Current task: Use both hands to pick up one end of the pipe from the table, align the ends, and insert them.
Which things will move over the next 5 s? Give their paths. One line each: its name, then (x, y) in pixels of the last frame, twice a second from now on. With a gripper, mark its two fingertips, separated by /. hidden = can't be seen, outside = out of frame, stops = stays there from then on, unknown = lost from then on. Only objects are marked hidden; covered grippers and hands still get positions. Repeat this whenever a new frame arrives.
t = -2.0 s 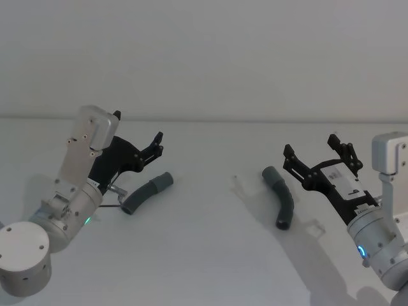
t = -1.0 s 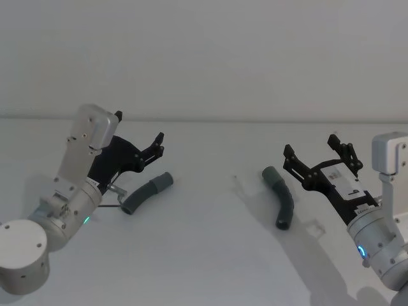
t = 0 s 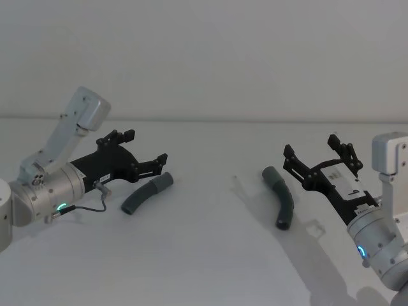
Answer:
robot's left gripper: (134, 132)/(165, 157) (140, 141)/(169, 164) (141, 152)/(169, 177) (141, 162)/(167, 188) (146, 163)/(171, 189) (146, 170)/(171, 195) (151, 169)/(175, 193) (155, 172)/(179, 196) (160, 177)/(179, 196) (164, 182)/(173, 192) (165, 182)/(174, 192)
robot's right gripper: (288, 149)/(330, 138) (288, 149)/(330, 138) (288, 149)/(330, 138) (288, 149)/(330, 138) (288, 149)/(330, 138) (288, 149)/(330, 138) (288, 149)/(330, 138) (288, 149)/(330, 138) (288, 149)/(330, 138) (288, 149)/(330, 138) (279, 152)/(320, 139)

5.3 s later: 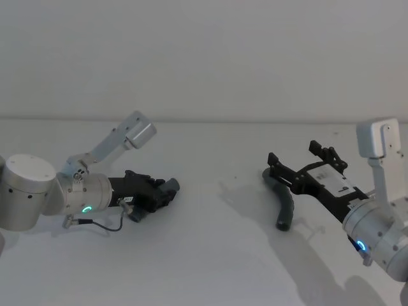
gray corrugated pipe with translucent connector: (156, 197) (156, 197) (156, 197) (156, 197) (156, 197) (156, 197) (156, 197) (156, 197) (156, 197) (156, 195) (157, 183)
gray corrugated pipe with plain cuff: (282, 196) (282, 196) (282, 196) (282, 196) (282, 196) (282, 196) (282, 196) (283, 196) (284, 196) (284, 195) (284, 183)
robot's right gripper: (271, 157)/(310, 144) (265, 170)/(302, 157) (269, 186)/(304, 171) (272, 190)/(305, 175) (272, 195)/(305, 180) (269, 199)/(301, 184) (268, 200)/(300, 186) (268, 201)/(298, 187) (274, 198)/(290, 191) (277, 197)/(287, 193) (276, 189)/(286, 184)

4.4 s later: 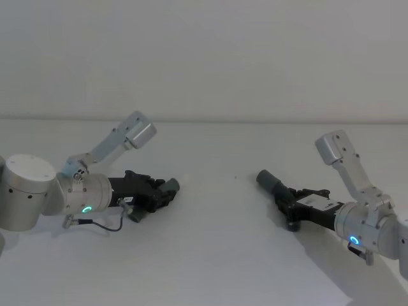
gray corrugated pipe with translucent connector: (156, 197) (157, 185) (158, 171) (159, 152) (162, 147) (165, 149) (170, 151) (173, 152) (175, 152) (175, 154) (175, 158)
gray corrugated pipe with plain cuff: (284, 197) (284, 185) (285, 172) (290, 163) (292, 165) (289, 168) (282, 169) (277, 169) (273, 169) (270, 169) (266, 170)
robot's left gripper: (165, 183)/(174, 192) (165, 181)/(174, 190) (165, 153)/(174, 164) (169, 136)/(178, 148) (178, 132)/(184, 147) (184, 135)/(187, 151) (190, 139)/(193, 155) (195, 139)/(197, 154) (197, 139)/(199, 154) (196, 142)/(198, 157) (196, 148)/(197, 163)
robot's right gripper: (277, 197)/(287, 193) (276, 193)/(286, 188) (276, 169)/(286, 163) (281, 162)/(290, 154) (284, 166)/(292, 156) (280, 170)/(287, 160) (274, 171)/(280, 160) (267, 168)/(274, 157) (263, 170)/(269, 159) (260, 170)/(267, 160) (257, 170)/(264, 160)

